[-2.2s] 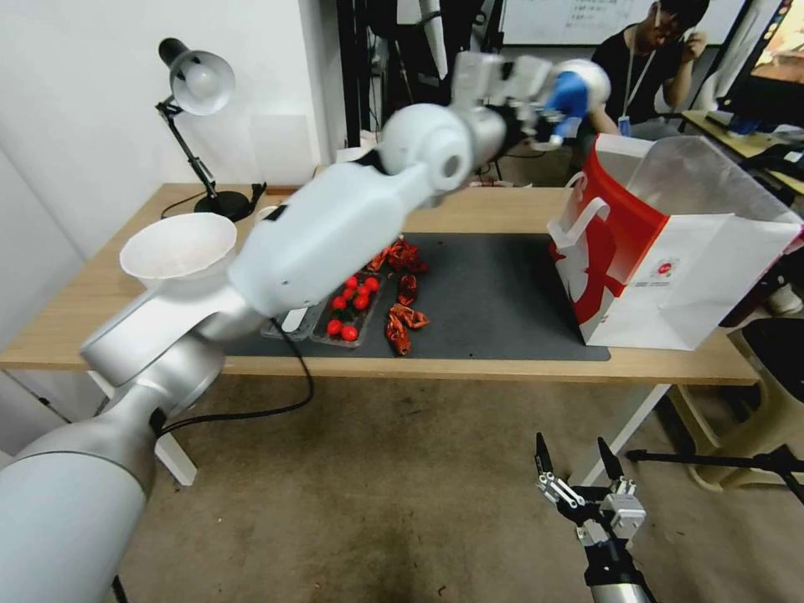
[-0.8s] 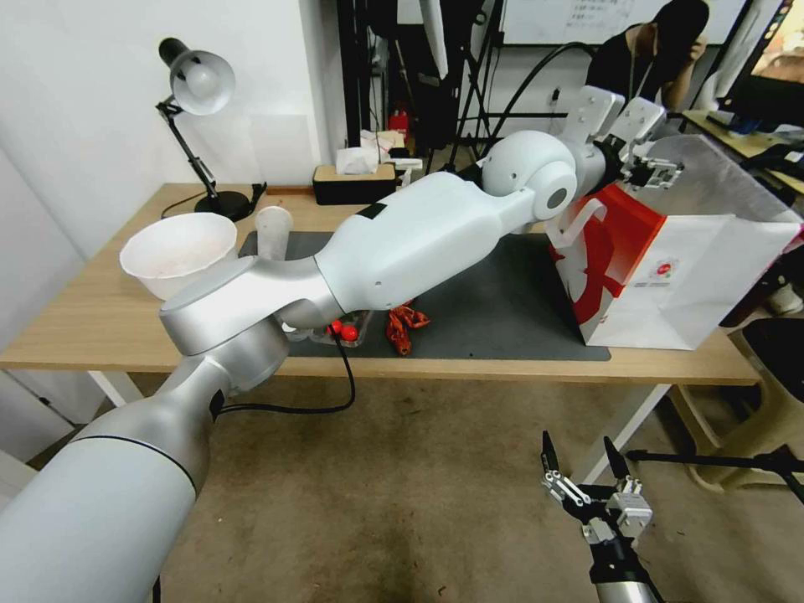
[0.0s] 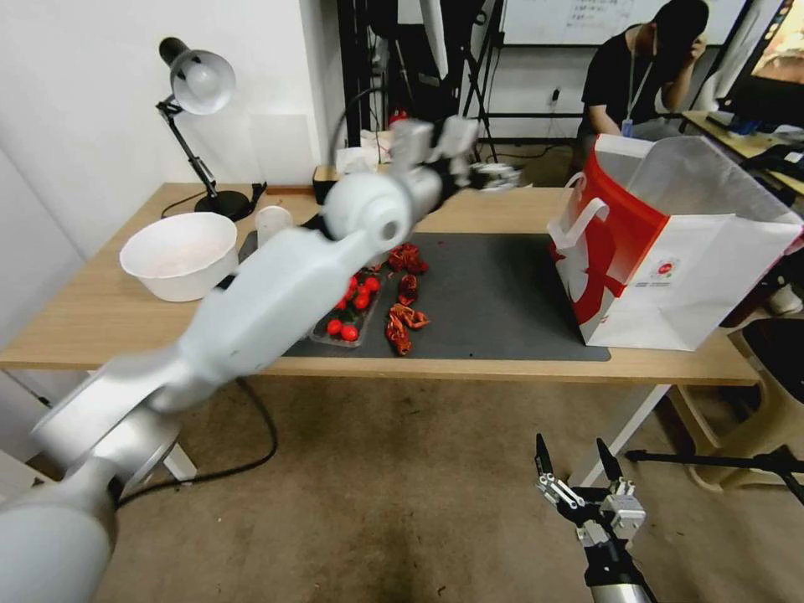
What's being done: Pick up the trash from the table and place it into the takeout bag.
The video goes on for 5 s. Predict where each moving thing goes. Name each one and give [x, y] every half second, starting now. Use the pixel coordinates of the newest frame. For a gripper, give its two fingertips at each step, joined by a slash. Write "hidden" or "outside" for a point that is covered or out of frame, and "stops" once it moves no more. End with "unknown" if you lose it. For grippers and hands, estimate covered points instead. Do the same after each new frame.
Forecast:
translucent white plastic cup: [273, 236] [273, 236] [273, 236] [273, 236] [273, 236] [273, 236] [273, 236] [273, 236] [275, 236] [280, 235] [295, 213]
robot's left gripper: [453, 155]/[507, 168] [336, 221]/[385, 231] [273, 275]/[325, 284] [248, 293]/[302, 298] [255, 262]/[308, 265] [259, 227]/[308, 229] [261, 205]/[308, 209] [260, 216]/[305, 221] [258, 228]/[302, 230] [263, 233]/[300, 234] [275, 233]/[289, 233]

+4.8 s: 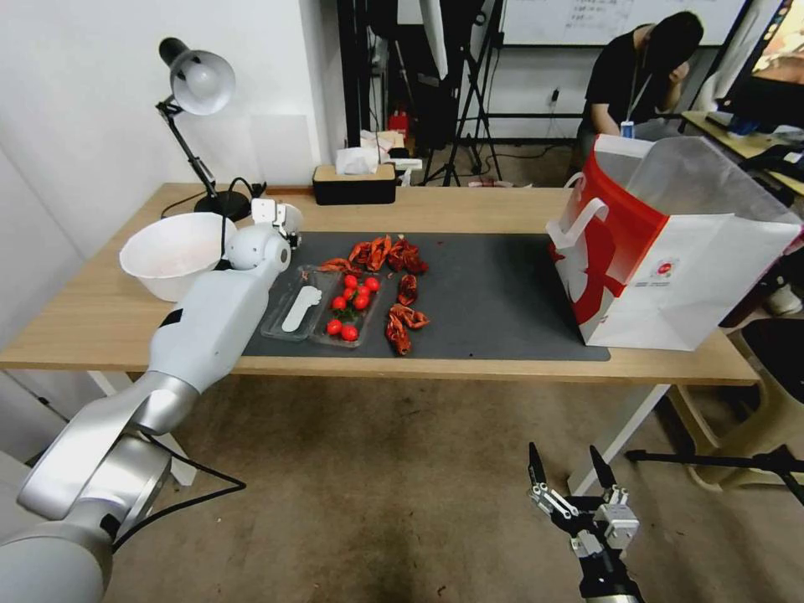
translucent white plastic cup: [281, 234] [315, 182] [476, 131] [641, 97] [716, 97] hidden hidden hidden hidden hidden hidden
robot's left gripper: [271, 234]/[293, 234] [339, 159]/[344, 160] [463, 97]/[466, 97] [660, 95]/[670, 97] [681, 147]/[692, 152] [634, 148]/[683, 168] [523, 116]/[587, 137] [362, 157]/[419, 173] [260, 256]/[319, 264] [200, 343]/[265, 341] [193, 376]/[257, 373]
robot's right gripper: [594, 446]/[535, 443] [592, 445]/[534, 443] [596, 447]/[537, 444] [594, 450]/[535, 446] [598, 451]/[538, 447] [597, 450]/[538, 446] [595, 446]/[537, 443] [590, 445]/[531, 442] [587, 441]/[528, 438] [590, 432]/[531, 432] [599, 410]/[541, 411]

